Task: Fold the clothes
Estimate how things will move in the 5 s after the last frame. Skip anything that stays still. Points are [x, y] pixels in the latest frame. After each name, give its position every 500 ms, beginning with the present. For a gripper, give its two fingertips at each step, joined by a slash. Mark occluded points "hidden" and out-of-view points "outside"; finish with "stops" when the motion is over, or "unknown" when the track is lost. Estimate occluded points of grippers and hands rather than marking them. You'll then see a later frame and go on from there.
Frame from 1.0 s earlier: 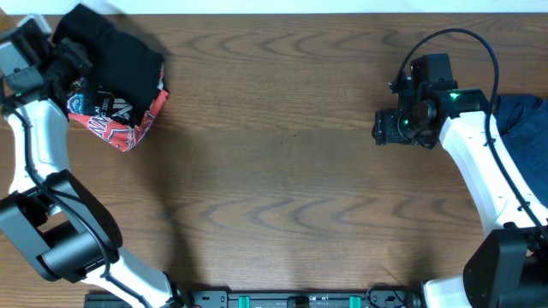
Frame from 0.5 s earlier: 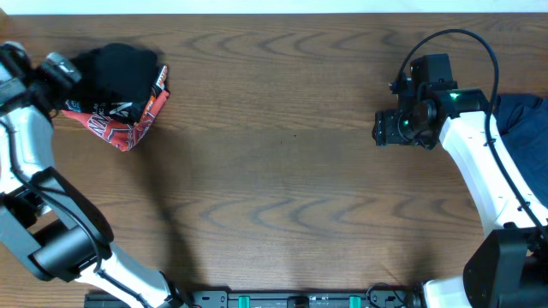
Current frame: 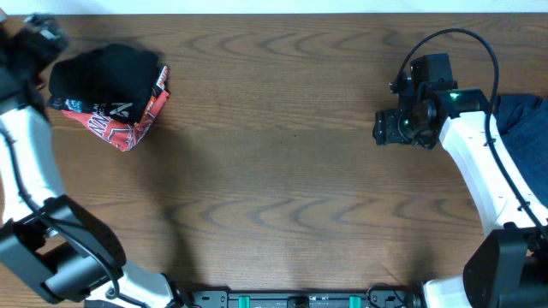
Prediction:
robot's left gripper: [29, 44]/[59, 17] [107, 82]/[130, 57] [101, 99]/[122, 71] [88, 70]/[114, 49] [168, 59]/[208, 57] [186, 105]/[229, 106] [157, 119]/[206, 117] [144, 156]/[195, 152] stops
robot's right gripper: [375, 132]/[404, 132] [375, 134]/[405, 134] [375, 134]/[405, 134] [370, 134]/[411, 134] [367, 108]/[408, 108] [411, 95]/[454, 102] [441, 108]/[495, 116] [444, 170]/[500, 181] [432, 204]/[485, 215] [435, 176]/[492, 179] [425, 170]/[480, 170]

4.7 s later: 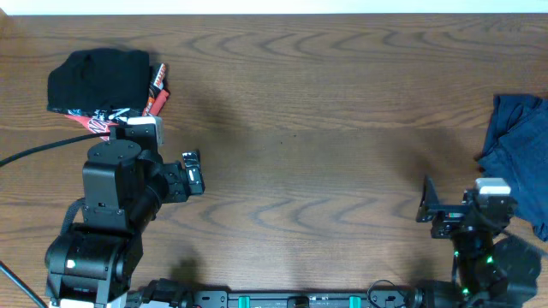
robot's left gripper: [145, 157]/[195, 153] [145, 157]/[195, 153] [145, 157]/[195, 153] [145, 157]/[195, 153] [145, 157]/[195, 153] [136, 177]/[188, 173] [140, 202]/[186, 195] [143, 177]/[188, 173] stops
robot's right gripper: [427, 174]/[483, 175] [422, 164]/[476, 163] [411, 171]/[461, 170] stops

